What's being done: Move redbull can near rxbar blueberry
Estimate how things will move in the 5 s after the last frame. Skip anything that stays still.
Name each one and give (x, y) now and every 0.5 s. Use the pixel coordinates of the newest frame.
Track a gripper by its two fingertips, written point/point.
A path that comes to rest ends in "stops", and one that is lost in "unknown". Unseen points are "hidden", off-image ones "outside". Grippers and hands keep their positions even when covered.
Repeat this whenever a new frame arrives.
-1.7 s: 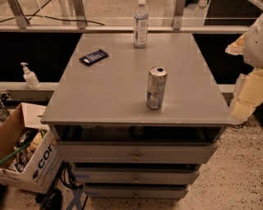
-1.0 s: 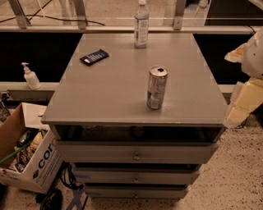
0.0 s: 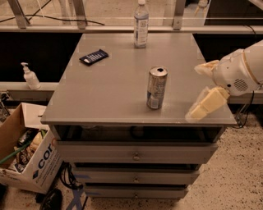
silver redbull can: (157, 87) (157, 87) (157, 87) (157, 87) (157, 87) (156, 87) (156, 82) (155, 76) (149, 67) (148, 67) (145, 62)
robot gripper: (188, 119)/(196, 69) (185, 118)/(193, 68) (181, 117)/(189, 68) (167, 115)/(179, 70) (152, 114)/(169, 73) (146, 99)/(157, 80) (145, 89)/(155, 78) (144, 81)/(154, 71) (140, 71)/(149, 61) (139, 71)/(148, 60) (136, 66)/(145, 56)

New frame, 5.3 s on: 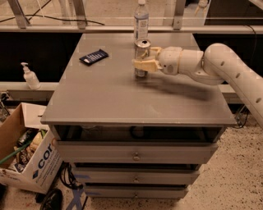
silver redbull can: (142, 58) (135, 48) (125, 41) (117, 39) (110, 43) (105, 46) stops
robot gripper: (134, 62)/(141, 52) (126, 53)/(134, 43) (117, 46)/(125, 35) (108, 43)/(117, 33) (101, 46)/(110, 38) (96, 49)/(105, 41) (95, 51)/(104, 43) (95, 51)/(104, 43) (95, 50)/(104, 43) (95, 54)/(110, 42) (95, 60)/(121, 38)

